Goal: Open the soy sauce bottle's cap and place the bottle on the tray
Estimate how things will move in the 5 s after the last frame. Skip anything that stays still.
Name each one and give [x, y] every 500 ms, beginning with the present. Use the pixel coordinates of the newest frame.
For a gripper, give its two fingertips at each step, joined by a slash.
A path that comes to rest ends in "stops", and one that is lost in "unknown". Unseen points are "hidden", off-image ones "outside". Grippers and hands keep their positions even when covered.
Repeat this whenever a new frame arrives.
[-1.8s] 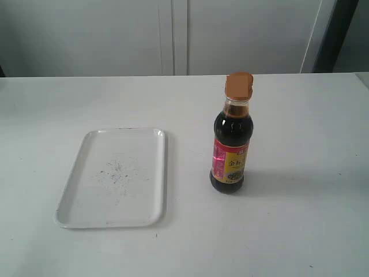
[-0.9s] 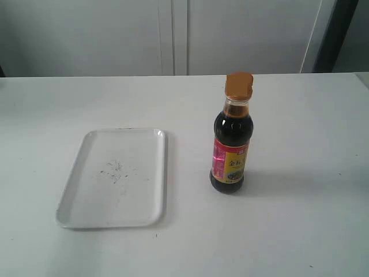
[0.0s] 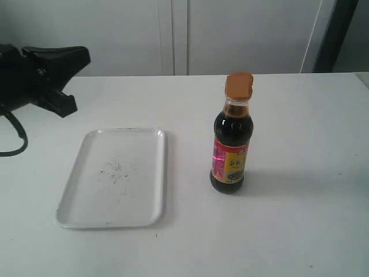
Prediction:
robot's left gripper: [91, 39]/[93, 40] [129, 65]/[157, 79] [182, 78]/[211, 107] [219, 92]/[249, 125] [239, 93]/[269, 123] [243, 101]/[272, 128] [248, 115]/[276, 140] [254, 124]/[272, 146] stops

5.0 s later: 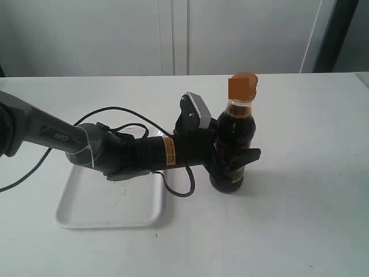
soy sauce bottle with orange flip cap: [235, 135] [234, 134] [234, 134] [234, 134] [233, 134] [233, 133] [233, 134] [233, 134] [233, 133] [232, 129] [230, 96]
robot's left gripper: [255, 124]/[273, 146] [255, 125]/[273, 146] [255, 125]/[273, 146] [255, 125]/[273, 146] [255, 125]/[273, 146] [254, 125]/[272, 146] [255, 125]/[272, 146] [254, 125]/[272, 146] [254, 125]/[272, 146] [254, 122]/[272, 144] [254, 86]/[274, 111]
robot's right gripper: outside outside [303, 43]/[303, 43] [274, 73]/[274, 73] [244, 74]/[244, 74] [237, 72]/[237, 72] [214, 35]/[214, 35] [250, 7]/[250, 7] [314, 74]/[314, 74] [307, 110]/[307, 110] [306, 99]/[306, 99]

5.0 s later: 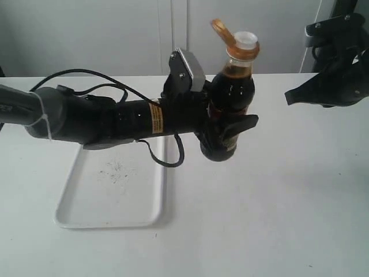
soy sauce bottle with orange flip cap: [230, 96] [136, 75] [115, 92] [106, 102] [104, 105] [107, 116] [109, 126] [107, 133] [103, 138] [99, 139] [97, 140]
robot's left gripper: [254, 86]/[274, 111] [159, 63]/[179, 81] [130, 82]/[150, 97] [123, 86]/[145, 97] [122, 93]/[144, 103] [123, 100]/[145, 110] [125, 110]/[146, 121] [123, 119]/[148, 131] [115, 111]/[144, 126] [99, 108]/[132, 124] [87, 105]/[122, 122]

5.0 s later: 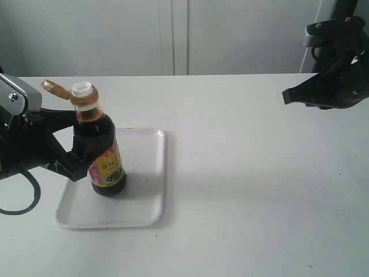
robot's left gripper: [87, 105]/[122, 122] [82, 99]/[117, 114] [61, 63]/[100, 79] [44, 26]/[83, 31] outside/[2, 22] outside outside outside outside outside outside
robot's right gripper: [303, 101]/[303, 101] [303, 101]/[303, 101] [303, 101]/[303, 101] [303, 101]/[303, 101] [295, 101]/[295, 101] [296, 97]/[296, 97] [332, 134]/[332, 134] [356, 125]/[356, 125] outside outside outside

